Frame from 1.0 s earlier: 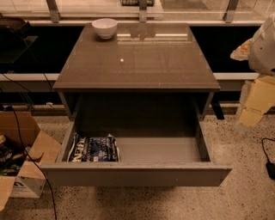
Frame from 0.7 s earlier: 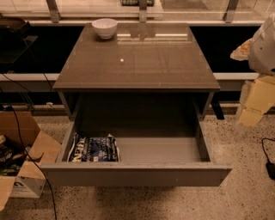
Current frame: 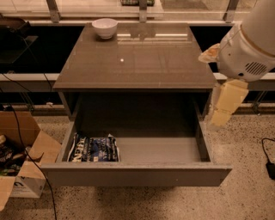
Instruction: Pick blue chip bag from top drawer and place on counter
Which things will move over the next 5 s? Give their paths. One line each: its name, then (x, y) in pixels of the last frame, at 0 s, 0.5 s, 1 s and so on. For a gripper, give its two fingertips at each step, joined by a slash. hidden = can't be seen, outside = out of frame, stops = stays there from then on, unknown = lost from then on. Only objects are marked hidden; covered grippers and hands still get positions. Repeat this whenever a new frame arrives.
robot gripper: (199, 59)/(212, 128) (176, 68)/(191, 132) (165, 77)/(180, 136) (157, 84)/(172, 140) (147, 92)/(160, 144) (137, 100)/(149, 149) (126, 107)/(136, 151) (115, 112)/(123, 154) (105, 116)/(112, 156) (100, 127)/(105, 160) (98, 139)/(99, 157)

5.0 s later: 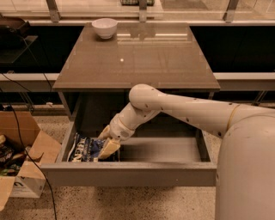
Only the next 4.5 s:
blue chip bag: (94, 152) (98, 150) (109, 141) (118, 126) (124, 99) (124, 82) (123, 64) (121, 63) stops
robot gripper: (98, 139)/(99, 157) (105, 139)/(104, 151) (116, 131)/(115, 140) (126, 115)/(125, 123) (134, 89)/(133, 98) (132, 71)/(131, 80) (131, 52)/(130, 61) (129, 51)/(128, 60) (128, 50)/(126, 59) (128, 48)/(126, 66)

